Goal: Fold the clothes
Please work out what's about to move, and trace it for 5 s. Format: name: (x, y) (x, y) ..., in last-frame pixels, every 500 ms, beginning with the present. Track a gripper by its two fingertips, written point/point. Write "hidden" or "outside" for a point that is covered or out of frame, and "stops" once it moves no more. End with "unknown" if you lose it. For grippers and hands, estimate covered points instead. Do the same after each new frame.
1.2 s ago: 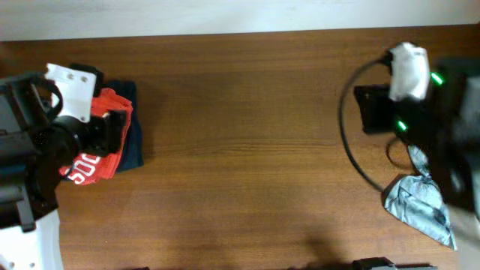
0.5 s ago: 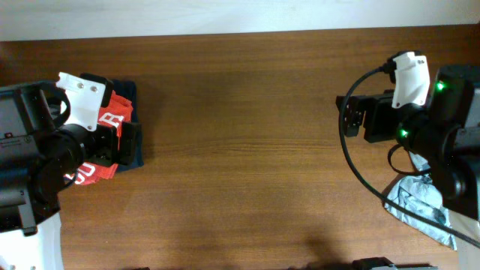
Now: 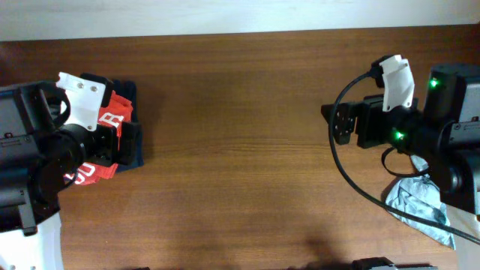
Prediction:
robot's left gripper: (88, 116)/(137, 126) (88, 116)/(137, 126) (88, 116)/(137, 126) (88, 116)/(137, 127) (88, 117)/(137, 127) (88, 117)/(137, 127) (88, 117)/(137, 127) (88, 117)/(137, 127) (81, 99)/(134, 111) (114, 152)/(159, 163) (126, 169)/(168, 178)
robot's right gripper: (324, 110)/(363, 102) (325, 109)/(365, 100) (353, 128)/(404, 112) (333, 176)/(373, 163) (326, 191)/(364, 179) (318, 199)/(352, 185) stops

